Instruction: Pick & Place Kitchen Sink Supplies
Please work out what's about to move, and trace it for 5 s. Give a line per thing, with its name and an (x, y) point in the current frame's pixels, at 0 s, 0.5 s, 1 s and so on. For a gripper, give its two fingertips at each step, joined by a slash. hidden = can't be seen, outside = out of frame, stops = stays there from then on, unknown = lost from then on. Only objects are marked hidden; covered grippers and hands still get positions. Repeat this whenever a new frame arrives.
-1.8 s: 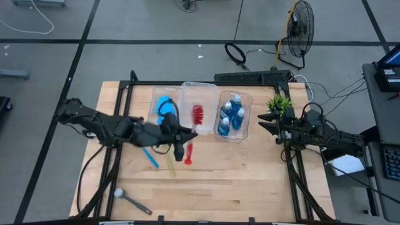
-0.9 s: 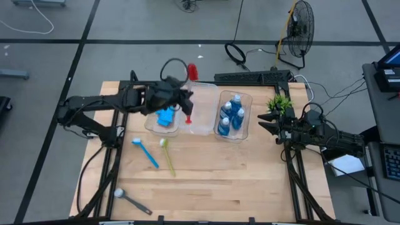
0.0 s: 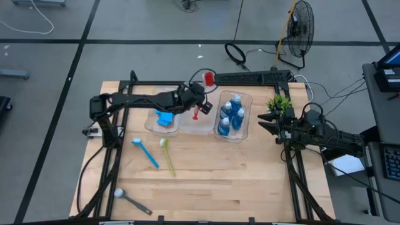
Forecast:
robot's left gripper: (202, 92)/(204, 93) (200, 95)/(202, 96) (198, 97)/(201, 99) (197, 97)/(203, 100) (191, 85)/(200, 90) (184, 93)/(191, 99) (175, 111)/(182, 116) (158, 132)/(166, 134) (149, 146)/(158, 146) (140, 152)/(150, 150) (141, 154)/(149, 151)

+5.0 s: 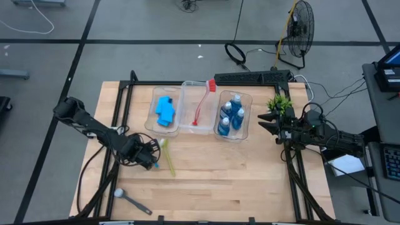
blue dish brush: (144, 152) (144, 153) (144, 154) (150, 156) (156, 158) (161, 161) (166, 159) (176, 140) (181, 100) (190, 83) (196, 89)
robot's left gripper: (141, 154)/(149, 151) (142, 152)/(149, 148) (143, 149)/(144, 149) (143, 154)/(144, 154) (143, 159)/(143, 159) (168, 160)/(168, 160) (172, 159)/(172, 160) (182, 137)/(182, 137) (186, 98)/(187, 98) (196, 78)/(196, 79) (205, 84)/(205, 85)

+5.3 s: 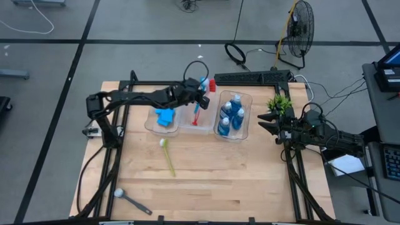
blue dish brush: (201, 93) (198, 96) (197, 100) (196, 111) stops
robot's left gripper: (205, 91)/(205, 91) (201, 95)/(202, 95) (201, 96)/(202, 96) (200, 96)/(205, 99) (195, 85)/(204, 90) (187, 101)/(194, 107) (174, 135)/(183, 140) (159, 157)/(169, 159) (141, 180)/(153, 179) (131, 193)/(143, 192) (125, 203)/(138, 203)

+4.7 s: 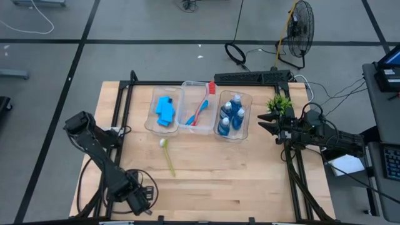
grey dish brush: (131, 201) hidden hidden hidden (131, 201) (131, 201) (135, 197) (140, 191) (146, 183) (156, 166) (166, 150)
robot's left gripper: (124, 198)/(137, 198) (122, 208)/(135, 208) (125, 208)/(138, 207) (126, 201)/(138, 199) (123, 202)/(136, 200) (127, 203)/(139, 200) (132, 199)/(143, 197) (140, 196)/(144, 195) (145, 182)/(148, 182) (154, 169)/(156, 169) (169, 151)/(170, 153)

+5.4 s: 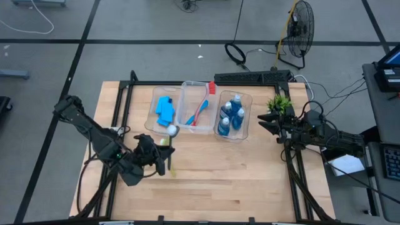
grey dish brush: (171, 144) (180, 134) (185, 118) (182, 90) (189, 86) (195, 94) (194, 100) (193, 105) (192, 109) stops
robot's left gripper: (174, 146)/(175, 148) (183, 143)/(184, 145) (189, 121)/(190, 123) (179, 88)/(182, 89) (190, 84)/(192, 85) (199, 94)/(201, 95) (198, 97)/(200, 98) (196, 99)/(199, 100) (194, 95)/(202, 99) (191, 88)/(199, 93) (186, 116)/(191, 121)

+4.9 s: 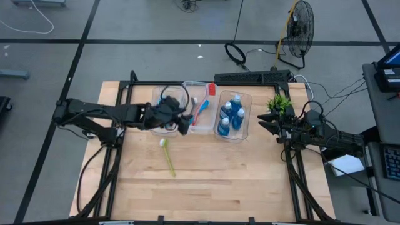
green dish brush: (168, 156) (168, 156) (168, 156) (168, 156) (168, 156) (169, 156) (170, 159) (176, 168) (190, 173) (191, 154) (193, 121)
robot's left gripper: (187, 108)/(193, 113) (173, 140)/(179, 144) (163, 156)/(171, 157) (165, 160)/(173, 161) (162, 158)/(170, 158) (164, 159)/(170, 159) (166, 168)/(167, 168) (179, 173)/(180, 174) (192, 180)/(192, 181) (194, 165)/(194, 166) (194, 119)/(195, 119)

